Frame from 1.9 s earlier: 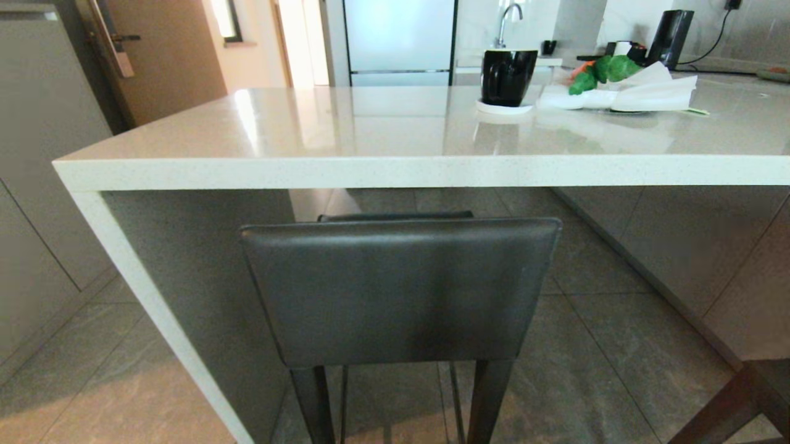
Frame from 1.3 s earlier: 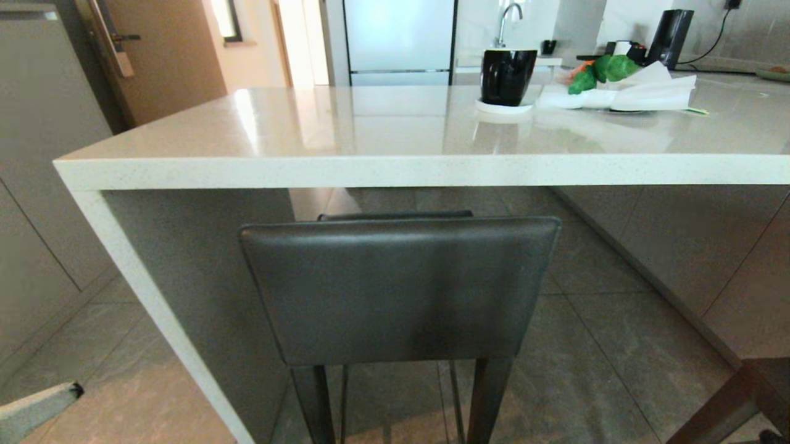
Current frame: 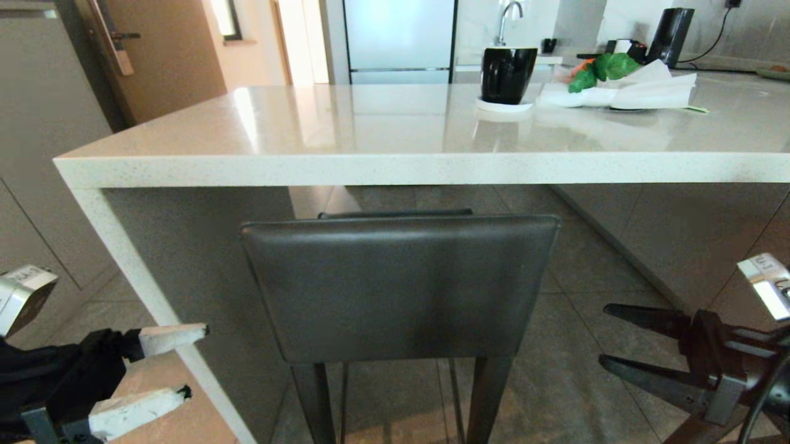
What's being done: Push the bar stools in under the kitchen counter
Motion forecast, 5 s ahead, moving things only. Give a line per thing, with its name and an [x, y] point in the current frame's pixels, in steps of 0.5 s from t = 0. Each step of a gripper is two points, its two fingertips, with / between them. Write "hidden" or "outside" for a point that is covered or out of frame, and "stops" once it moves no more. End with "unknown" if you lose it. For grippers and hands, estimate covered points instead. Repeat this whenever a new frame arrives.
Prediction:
dark leather bar stool: [758, 407] [758, 407] [758, 407] [758, 407] [758, 407] [758, 407] [758, 407] [754, 397] [746, 371] [739, 348] [732, 328]
robot's left gripper: [209, 319]/[185, 384] [243, 285]/[232, 333] [262, 273]/[254, 312] [278, 269]/[271, 307] [278, 260]/[277, 295] [285, 261]/[283, 297] [297, 263]/[295, 304] [295, 266]/[293, 309] [294, 266]/[293, 309] [299, 271]/[297, 317] [298, 271]/[296, 320]
robot's right gripper: [604, 322]/[605, 321] [577, 296]/[577, 295] [551, 281]/[551, 280] [534, 281]/[534, 280] [510, 281]/[510, 280] [500, 285]/[501, 284] [493, 289]/[494, 288] [493, 287]/[494, 286] [494, 286]/[494, 285] [496, 288]/[496, 286] [499, 290]/[499, 289]

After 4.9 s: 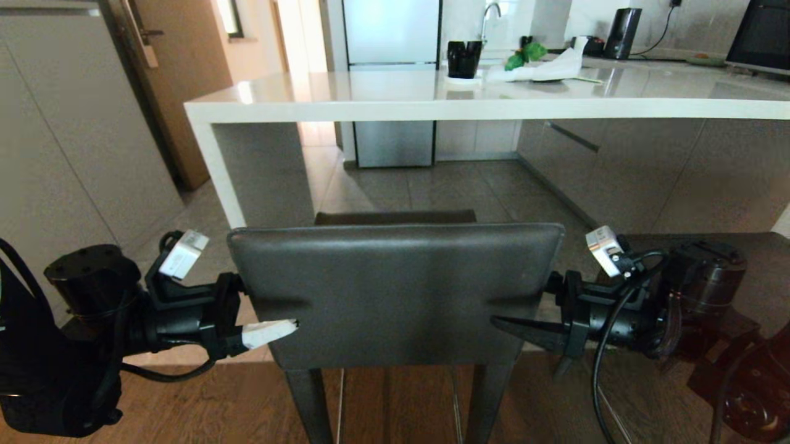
dark leather bar stool: [733, 331] [725, 315] [721, 311] stops
robot's left gripper: [298, 271]/[296, 320] [299, 268]/[298, 317] [296, 260]/[303, 305] [268, 254]/[278, 292] [235, 288]/[239, 328] [194, 302]/[183, 370] [97, 304]/outside outside stops
robot's right gripper: [498, 290]/[498, 288] [502, 290]/[502, 289] [504, 289]/[504, 288] [532, 277]/[533, 276] [569, 303]/[569, 302] [631, 326]/[631, 324] outside outside stops

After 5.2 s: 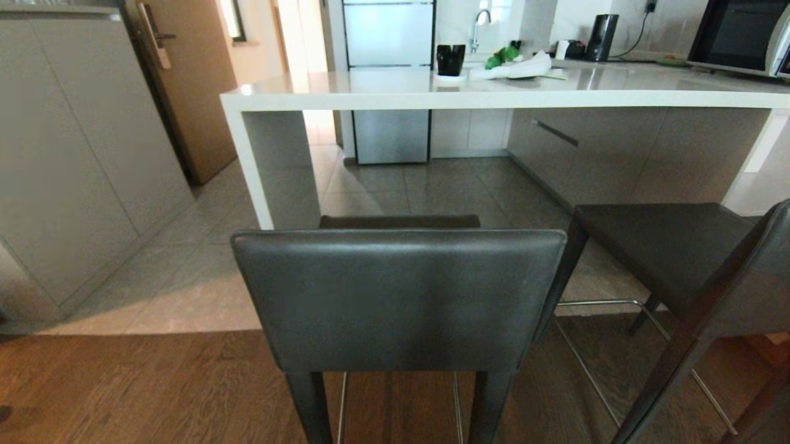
dark leather bar stool: [400, 324] [400, 324] [400, 324] [400, 324] [400, 324] [400, 324] [400, 324] [400, 324] [390, 324] [353, 324] [309, 323]
dark leather bar stool: [718, 308] [718, 308] [718, 308] [718, 308] [718, 308] [718, 308] [718, 308] [718, 308] [714, 308] [698, 307] [677, 306]

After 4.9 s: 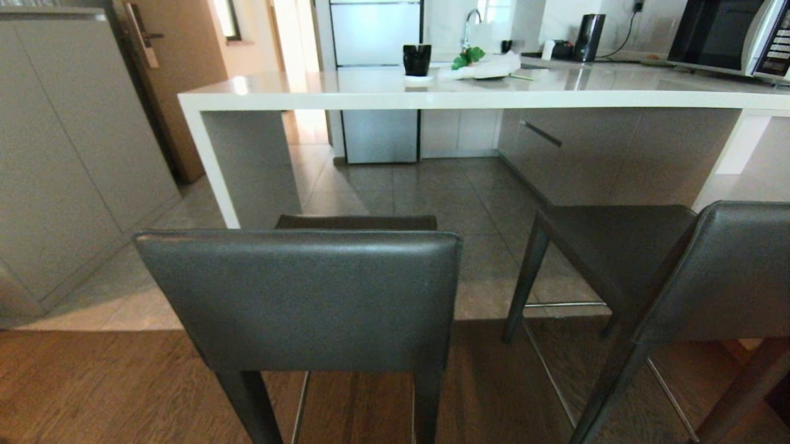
dark leather bar stool: [326, 323] [263, 322] [220, 321] [178, 320] [138, 319] [111, 319] [96, 319] stops
dark leather bar stool: [686, 306] [650, 306] [612, 307] [575, 308] [529, 309] [481, 310] [448, 312] stops
robot's left gripper: outside outside outside outside outside outside outside outside outside [72, 260]/[75, 260] [246, 226]/[248, 226]
robot's right gripper: outside outside outside outside outside outside outside outside outside outside [679, 247]/[682, 247]

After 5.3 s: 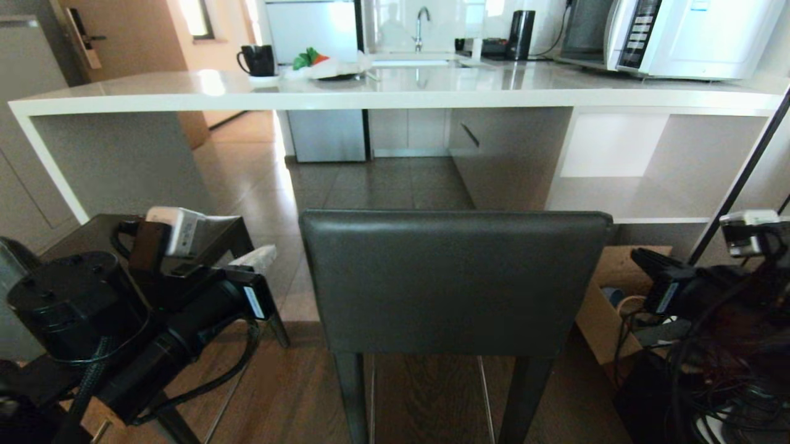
dark leather bar stool: [448, 312] [448, 312] [448, 312] [439, 309] [425, 303] [432, 297] [434, 290] [433, 285] [430, 281] [427, 278] [420, 274]
robot's left gripper: [276, 242]/[278, 242] [303, 258]/[305, 259] [310, 256]/[312, 256] [322, 260]/[324, 260] [326, 268]/[328, 268] [338, 254]/[340, 254] [345, 231]/[347, 231] [331, 254]/[333, 254] [339, 227]/[341, 227] [336, 219]/[338, 220] [328, 226]/[330, 226]
robot's right gripper: [632, 245]/[634, 245] [590, 236]/[592, 236] [586, 243]/[588, 242] [566, 248]/[568, 248] [522, 232]/[524, 231] [523, 233]/[525, 232] [531, 229]/[533, 229] [504, 210]/[506, 209] [514, 219]/[516, 219] [521, 219]/[523, 219] [507, 210]/[509, 209]

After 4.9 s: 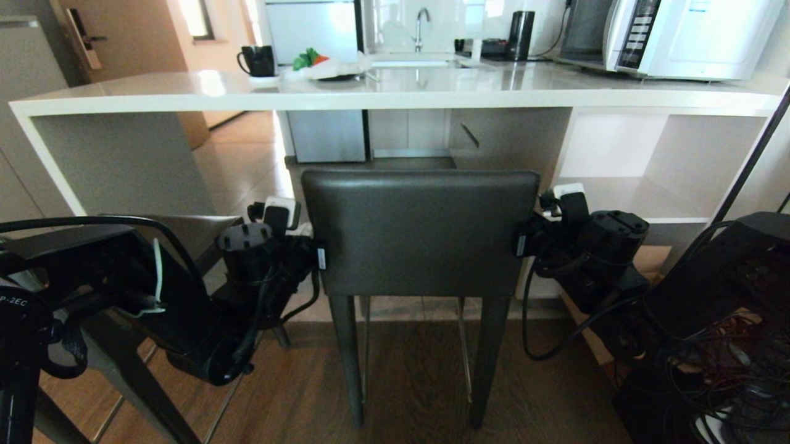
dark leather bar stool: [96, 319] [96, 319] [85, 331] [75, 348] [68, 368] [64, 382] stops
robot's left gripper: [329, 226]/[330, 226] [328, 226]/[330, 226] [328, 227]/[330, 227] [329, 229]/[331, 229] [332, 229]/[334, 229] [337, 233]/[338, 233] [306, 233]/[307, 233] [272, 221]/[274, 221] [194, 232]/[196, 232] [1, 227]/[5, 227] outside
robot's right gripper: [508, 210]/[510, 209] [507, 211]/[509, 210] [507, 211]/[509, 210] [508, 210]/[510, 210] [509, 210]/[511, 210] [510, 213]/[512, 212] [538, 212]/[540, 212] [571, 206]/[573, 206] [643, 223]/[645, 223] [772, 222]/[775, 222] outside

